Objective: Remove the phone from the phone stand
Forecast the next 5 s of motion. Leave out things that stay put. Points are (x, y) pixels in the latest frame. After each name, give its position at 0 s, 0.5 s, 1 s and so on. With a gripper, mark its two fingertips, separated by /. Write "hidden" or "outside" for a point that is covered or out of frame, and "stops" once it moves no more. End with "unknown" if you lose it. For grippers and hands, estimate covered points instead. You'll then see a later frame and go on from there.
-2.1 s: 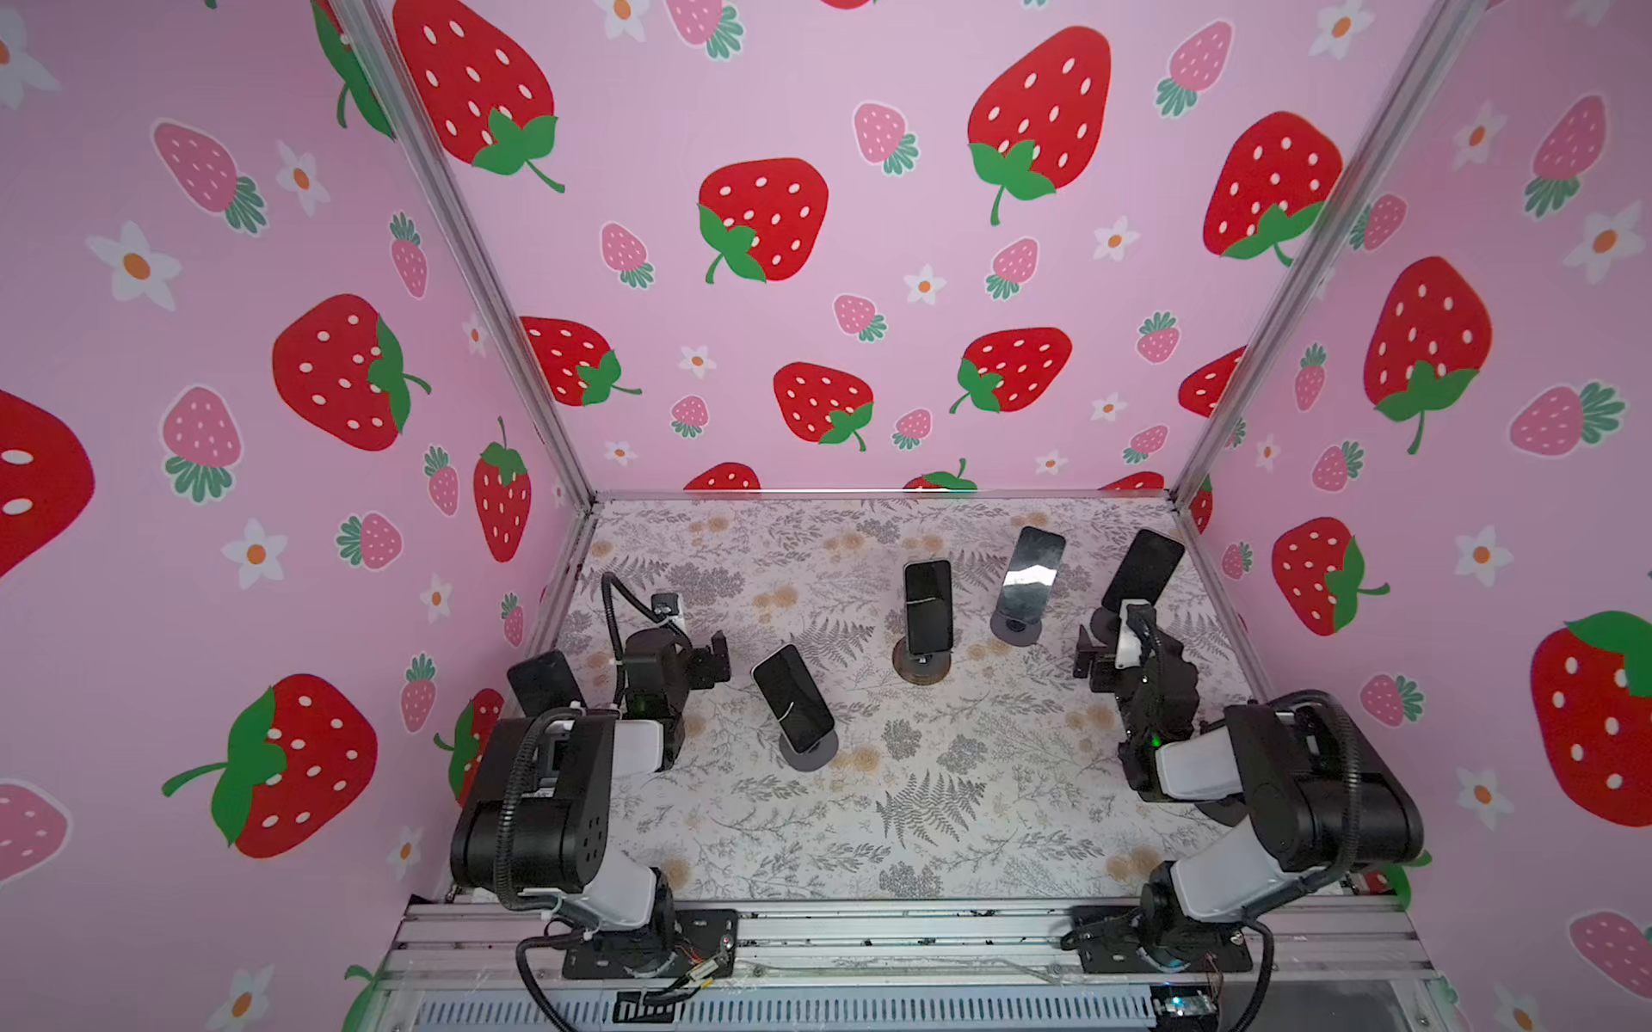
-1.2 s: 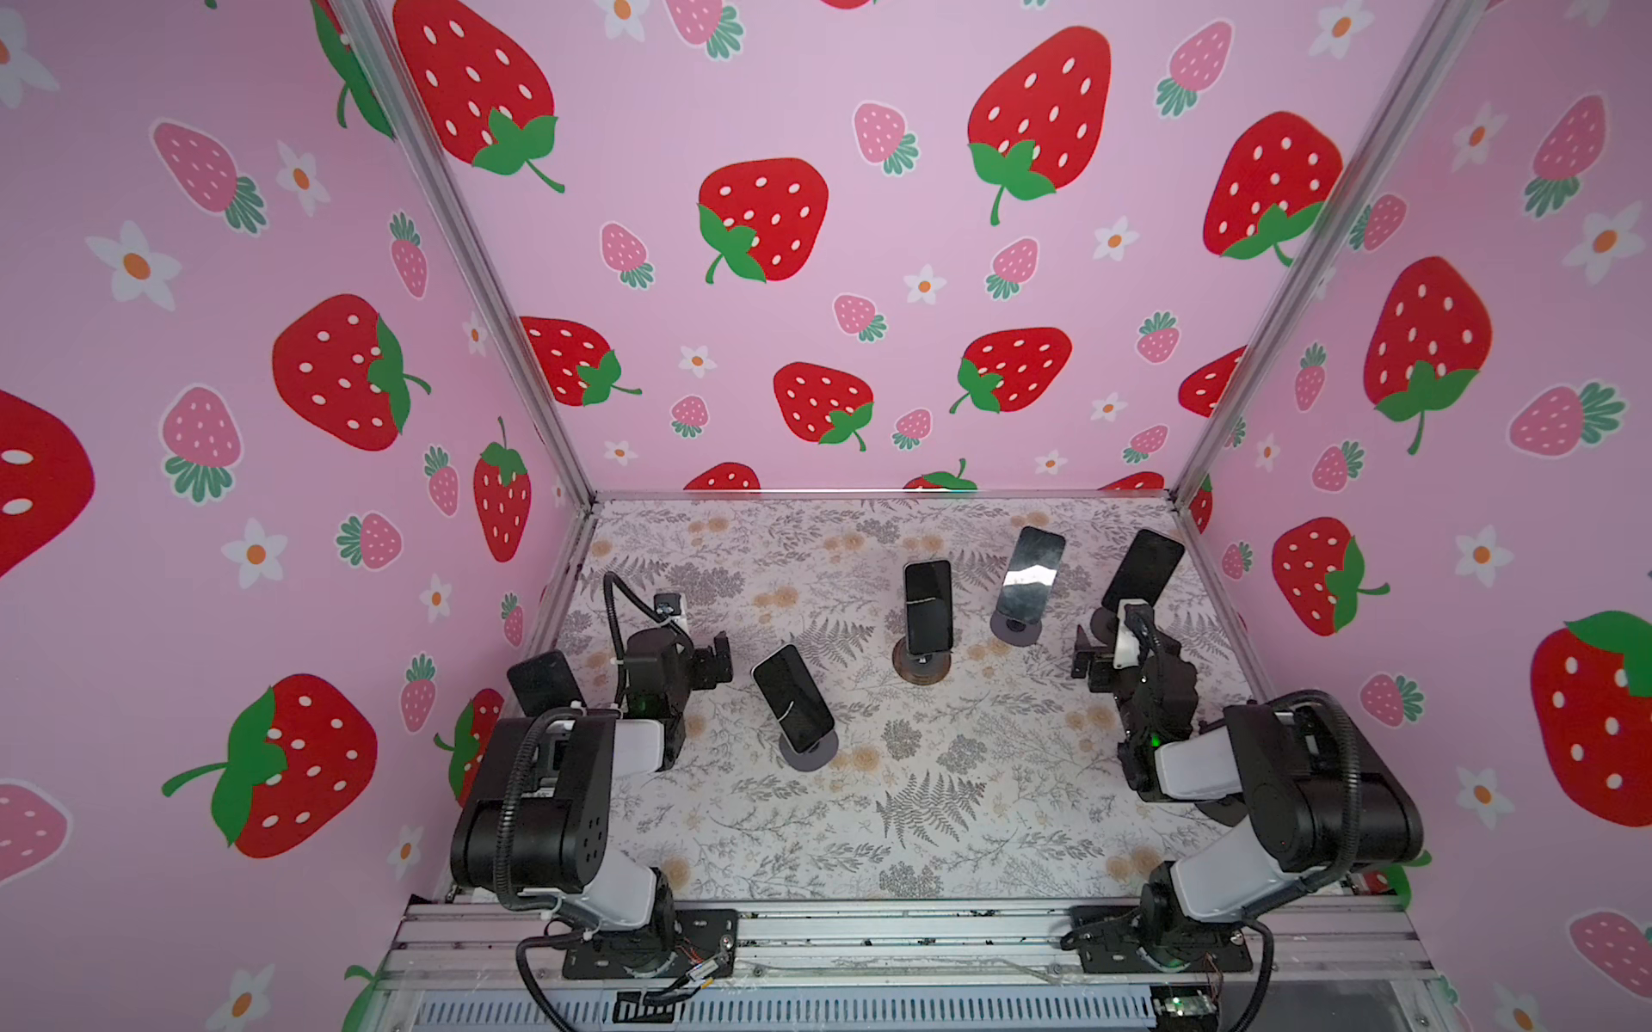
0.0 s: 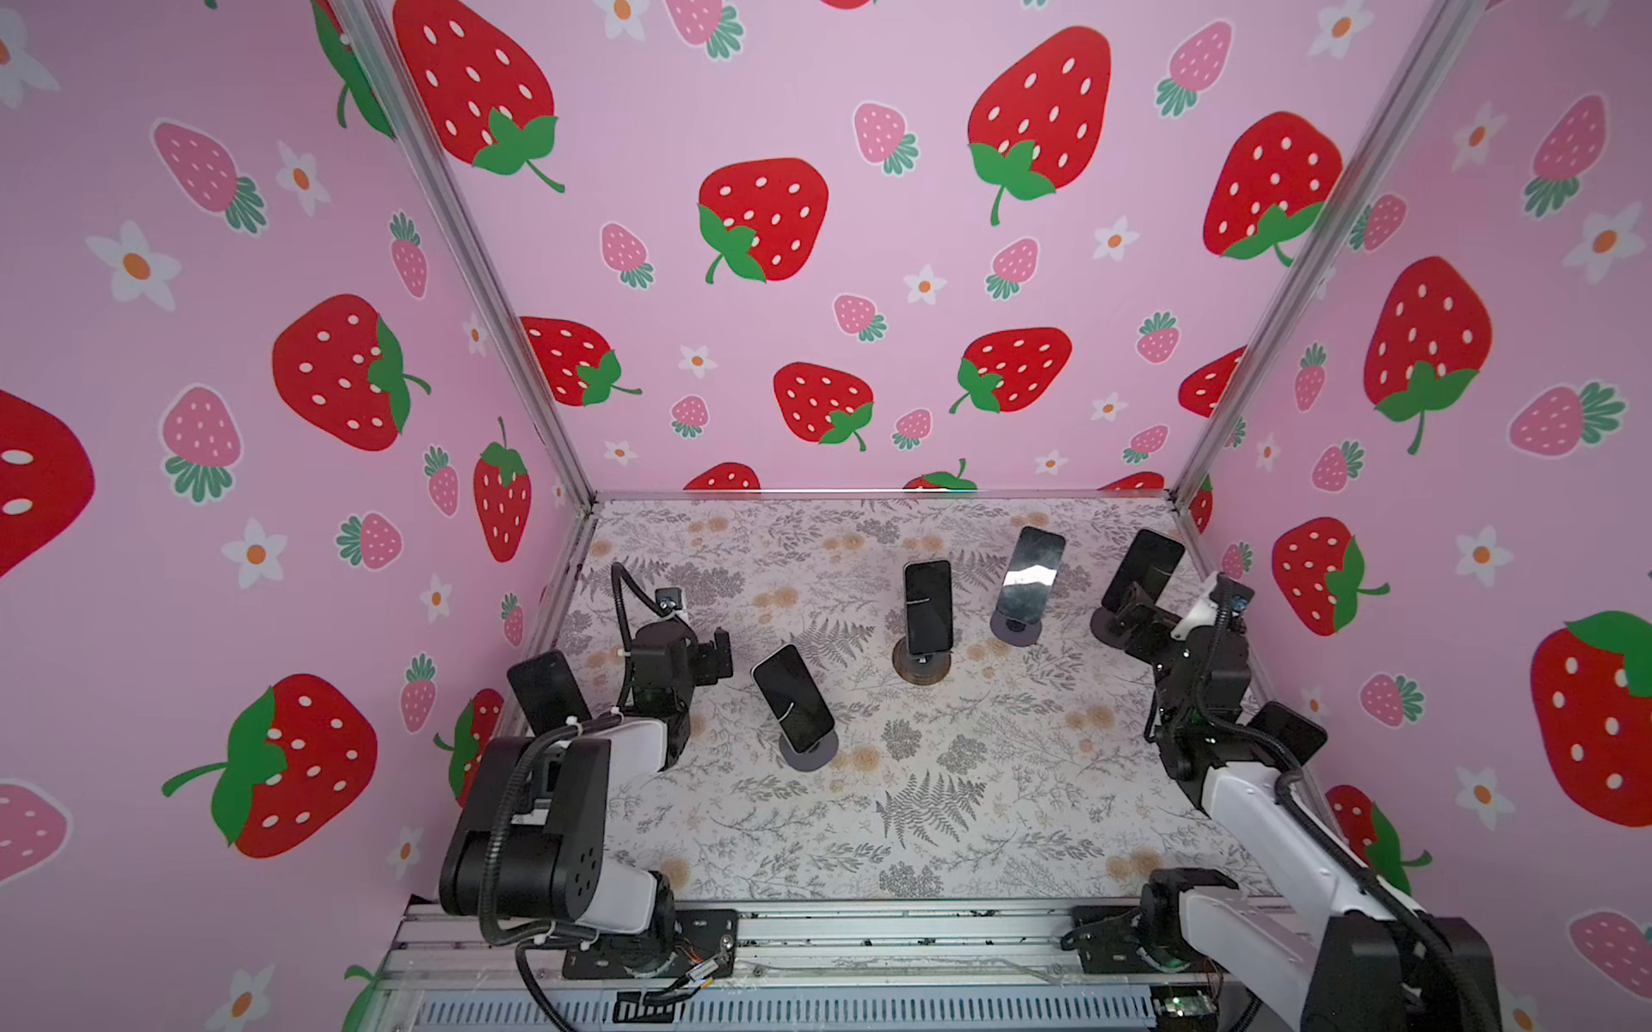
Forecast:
robot's left gripper: (654, 633)/(714, 629) (627, 584)/(692, 567) (613, 587)/(682, 561) (623, 626)/(691, 599) (646, 641)/(710, 619) (667, 650)/(726, 626) (705, 659)/(764, 639) (702, 653)/(763, 634) (702, 651)/(763, 632) (705, 647)/(764, 626) (705, 631)/(765, 611)
robot's right gripper: (1139, 585)/(1196, 615) (1050, 603)/(1104, 624) (954, 585)/(1012, 580) (909, 560)/(969, 557) (892, 552)/(954, 551) (895, 552)/(956, 551) (890, 565)/(949, 564) (891, 578)/(944, 576) (899, 593)/(943, 591) (901, 593)/(943, 591) (906, 571)/(950, 569)

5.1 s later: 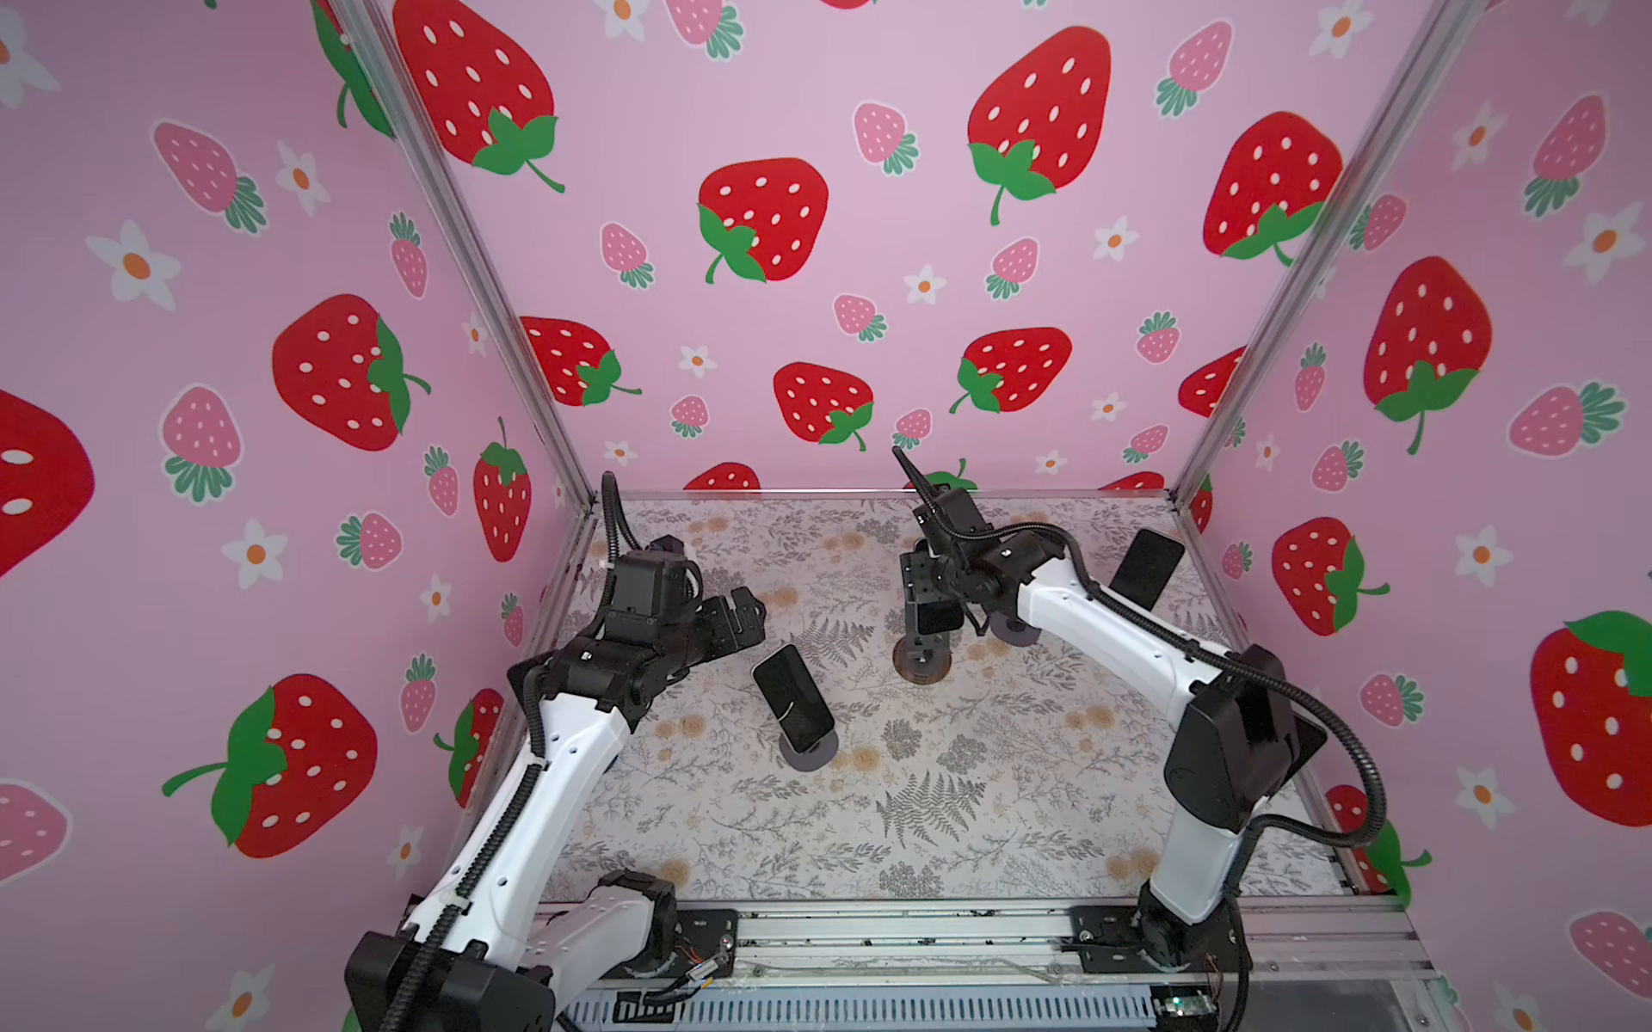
black phone: (934, 591) (934, 659) (933, 727) (932, 795) (957, 822) (990, 826) (1002, 823) stops
robot's left gripper: (703, 630)/(763, 610) (704, 612)/(764, 591) (708, 603)/(768, 582) (675, 600)/(731, 568) (672, 600)/(727, 567) (679, 603)/(732, 569) (679, 605)/(732, 571) stops
robot's right gripper: (907, 570)/(952, 568) (911, 600)/(955, 591) (873, 706)/(913, 687) (889, 791)/(926, 765) (917, 820)/(955, 795) (954, 814)/(997, 802) (964, 800)/(1011, 801) (977, 813)/(1024, 819) stops

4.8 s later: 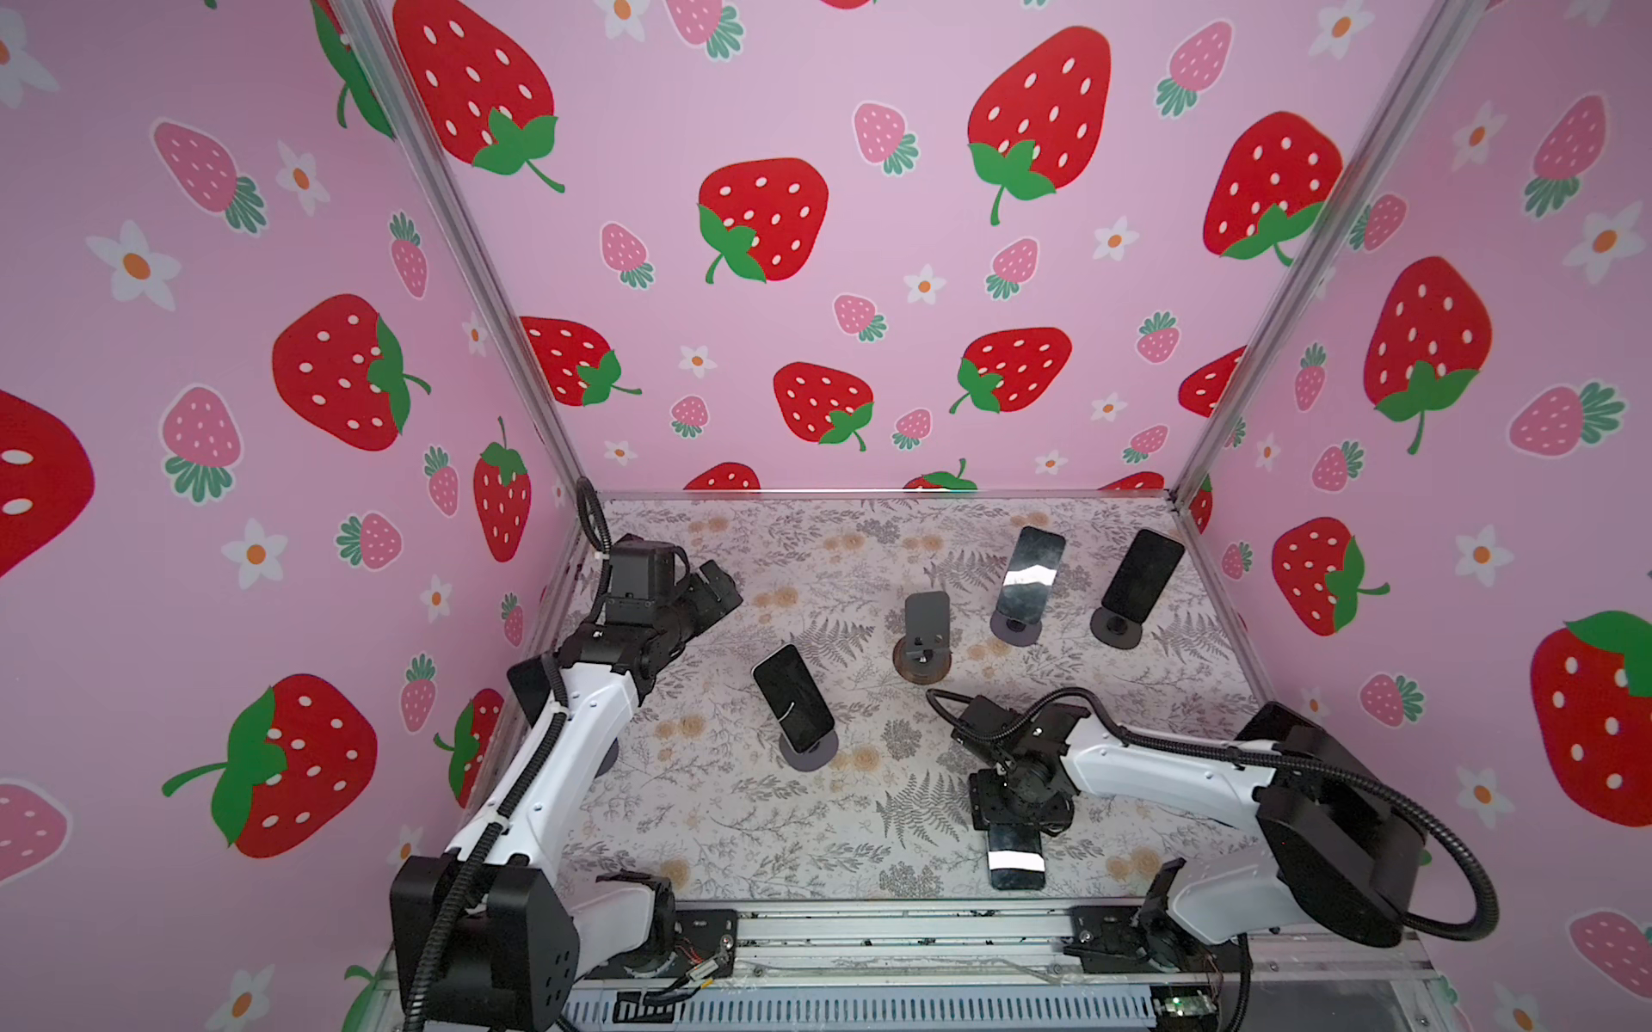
robot's left gripper: (679, 618)/(729, 581) (671, 619)/(722, 581) (666, 617)/(717, 579) (669, 620)/(719, 581) (668, 638)/(719, 599) (661, 665)/(718, 630) (693, 671)/(745, 639) (686, 667)/(734, 631) (682, 660)/(729, 622) stops
robot's right gripper: (976, 813)/(1025, 818) (973, 813)/(1024, 817) (971, 812)/(1023, 816) (957, 770)/(1011, 775) (877, 667)/(927, 659) (788, 696)/(836, 660) (752, 684)/(802, 649) (745, 684)/(793, 652) (753, 681)/(795, 654) (756, 680)/(795, 655) (767, 662)/(808, 639)

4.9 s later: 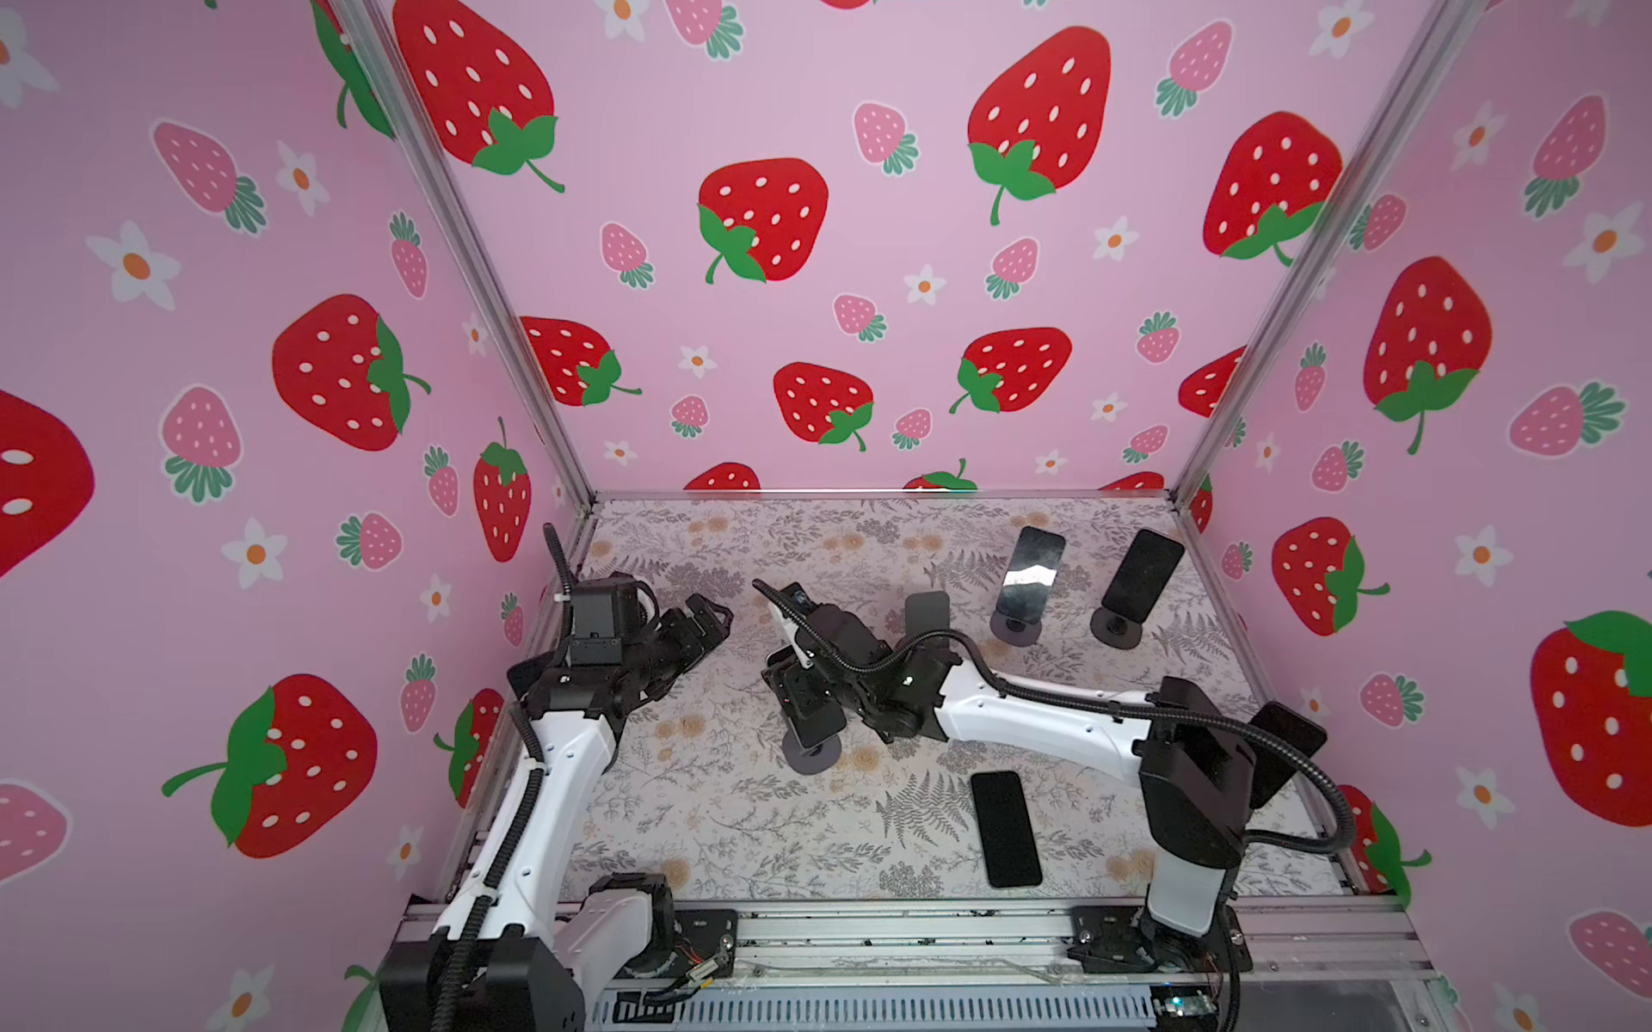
black phone with cracked screen: (805, 694) (849, 673) (914, 709) (977, 721) (1041, 720) (1045, 759) (1031, 781) (1021, 782) stops
robot's left gripper: (686, 654)/(729, 614) (693, 643)/(734, 603) (705, 636)/(746, 596) (717, 636)/(758, 597) (730, 639)/(771, 601) stops
robot's right gripper: (764, 673)/(805, 650) (815, 647)/(857, 628) (884, 706)/(926, 692) (947, 679)/(991, 673) (1014, 678)/(1061, 678) (1016, 726)/(1062, 725) (992, 747)/(1035, 745) (980, 752)/(1023, 748) (975, 745)/(1017, 739) stops

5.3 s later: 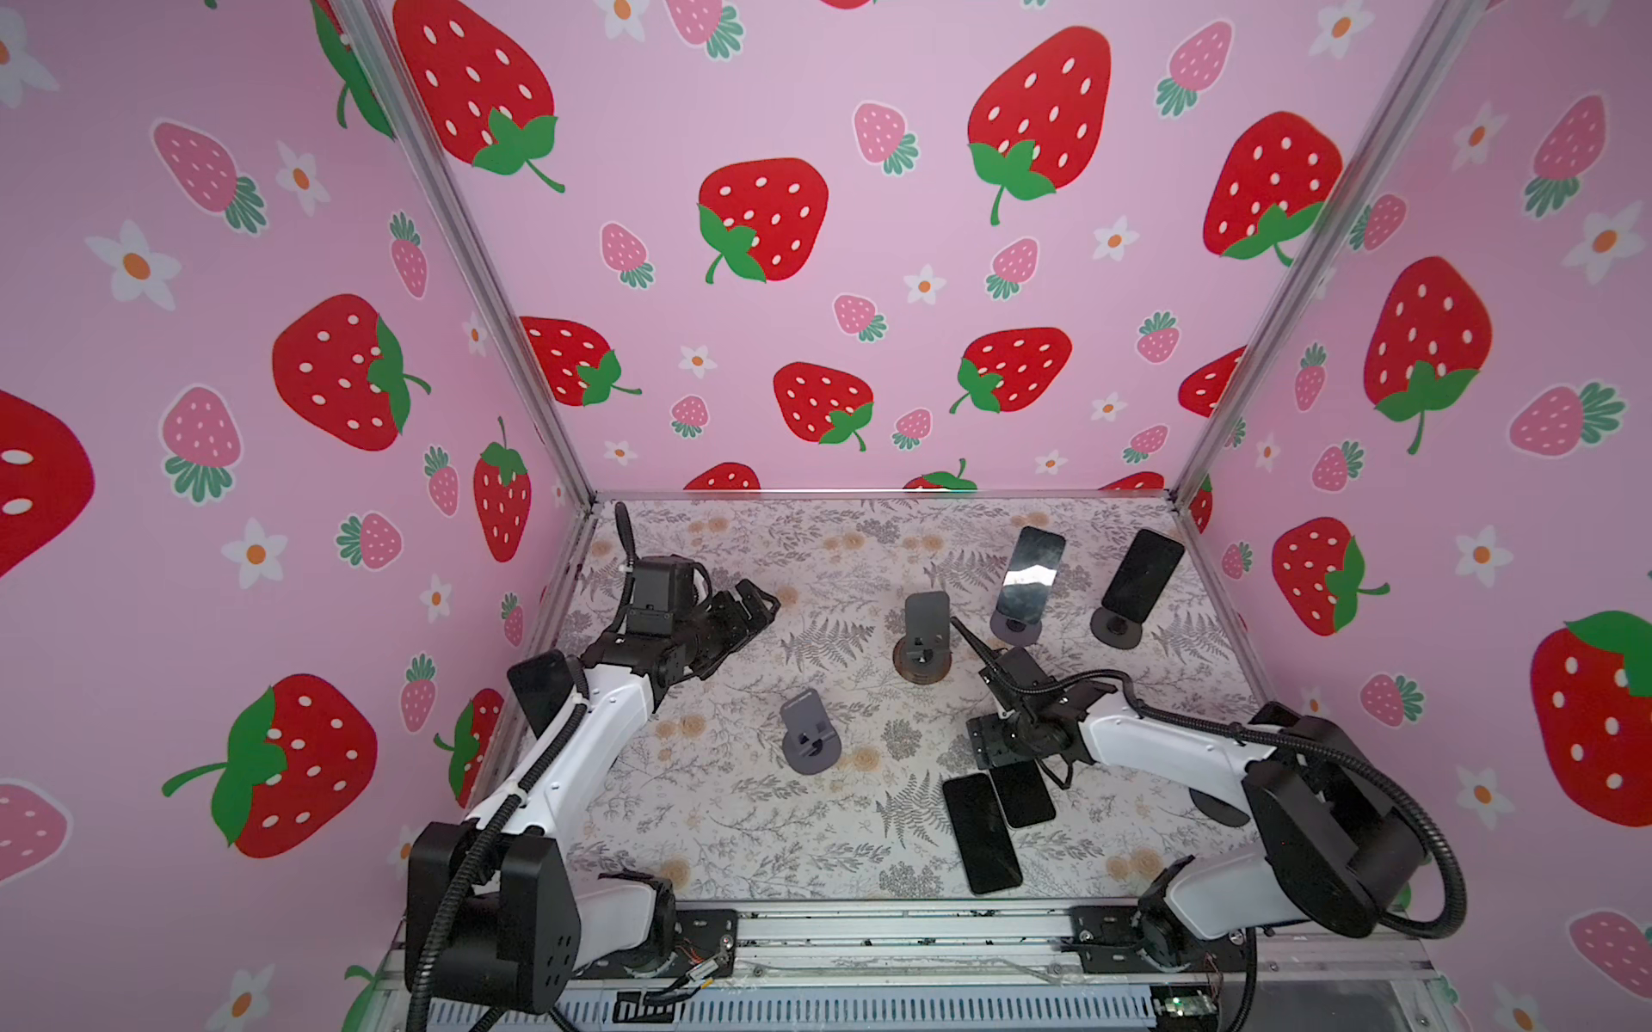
robot's left gripper: (733, 639)/(776, 603) (718, 635)/(766, 601) (633, 614)/(699, 582) (522, 639)/(593, 602) (470, 659)/(541, 618) (498, 668)/(566, 632) (517, 700)/(580, 667) (522, 700)/(577, 670) (524, 707)/(574, 678) (527, 706)/(576, 678) (528, 682)/(580, 656)
robot's right gripper: (971, 737)/(1021, 731) (963, 634)/(1018, 633) (957, 601)/(1017, 601) (946, 613)/(1004, 609) (944, 617)/(1001, 612) (944, 617)/(1000, 613) (936, 623)/(991, 619) stops

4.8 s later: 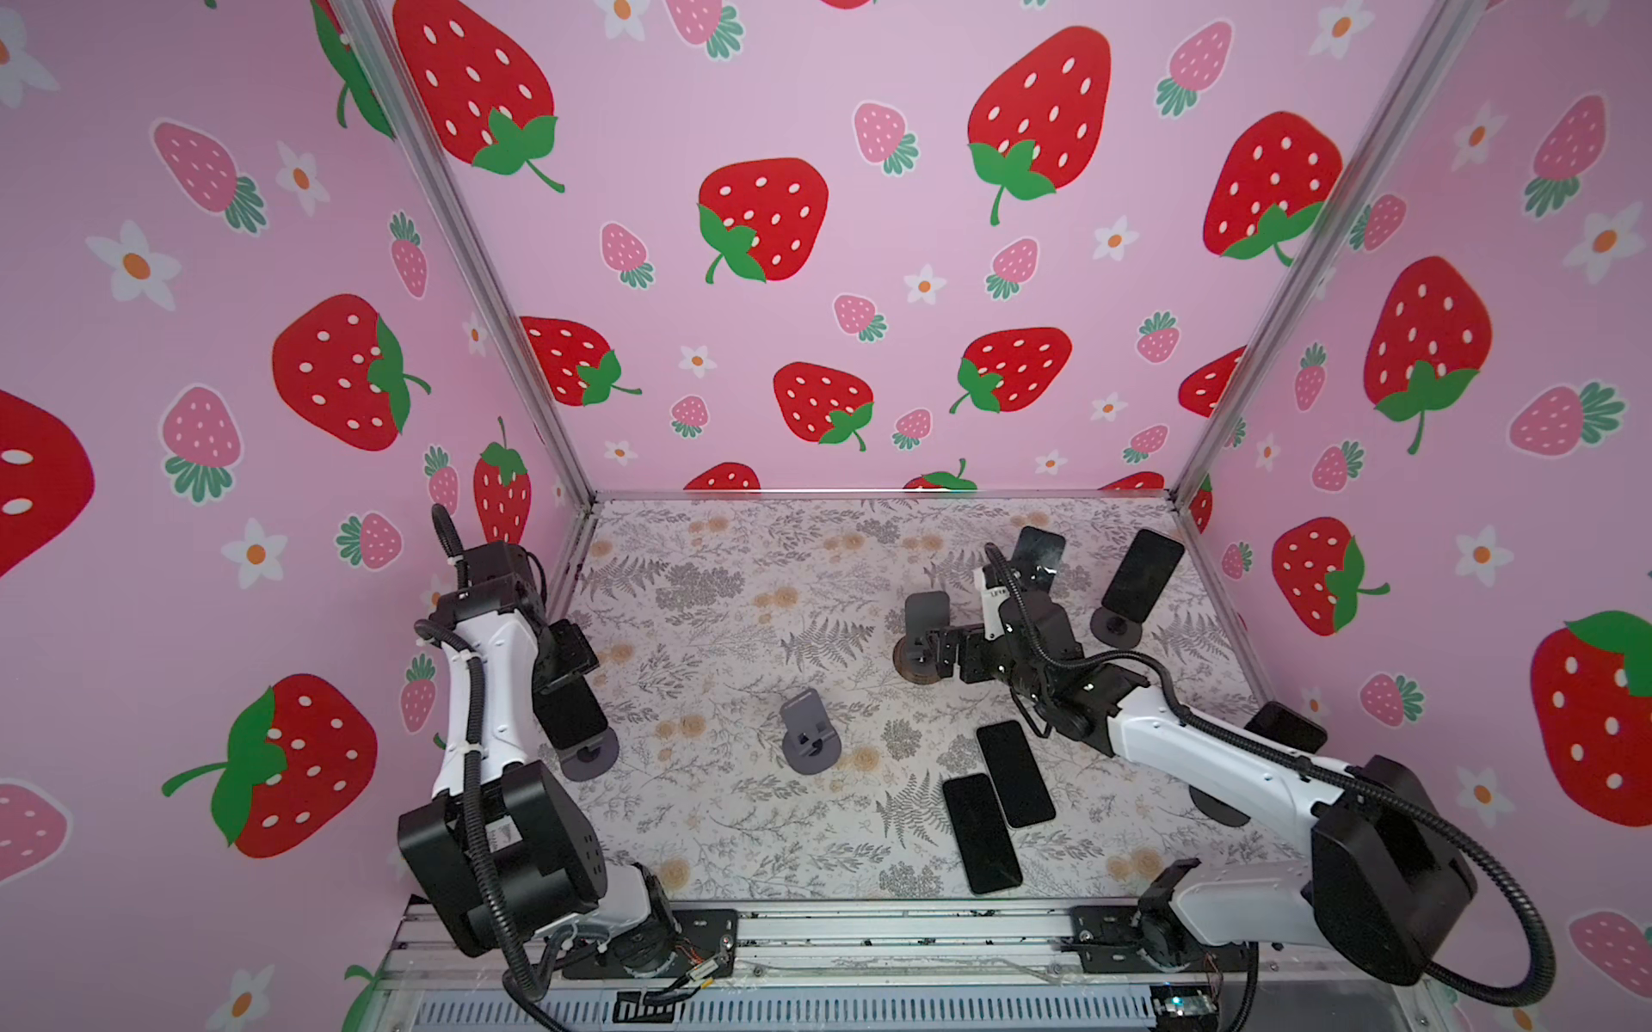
black phone: (563, 694) (570, 681) (609, 679) (666, 702) (684, 715) (684, 715) (684, 715) (698, 713) (726, 712) (758, 722) (780, 753)
grey phone stand with round base: (808, 733) (808, 733) (808, 733) (808, 733) (808, 733) (808, 733) (810, 733) (837, 708) (848, 666) (849, 650) (849, 650)
robot's left gripper: (529, 695)/(579, 668) (539, 676)/(591, 653) (587, 673)/(636, 652) (644, 700)/(688, 677) (666, 710)/(709, 689) (667, 711)/(710, 690) (667, 711)/(710, 689) (680, 707)/(722, 687) (703, 700)/(746, 683) (741, 712)/(784, 700) (770, 753)/(816, 747)
robot's right gripper: (929, 631)/(983, 627) (929, 632)/(983, 628) (929, 634)/(983, 630) (930, 635)/(984, 631) (848, 707)/(888, 675) (792, 726)/(837, 688) (779, 725)/(825, 695) (810, 696)/(843, 682) (818, 612)/(851, 606) (819, 626)/(864, 618) (873, 582)/(930, 578)

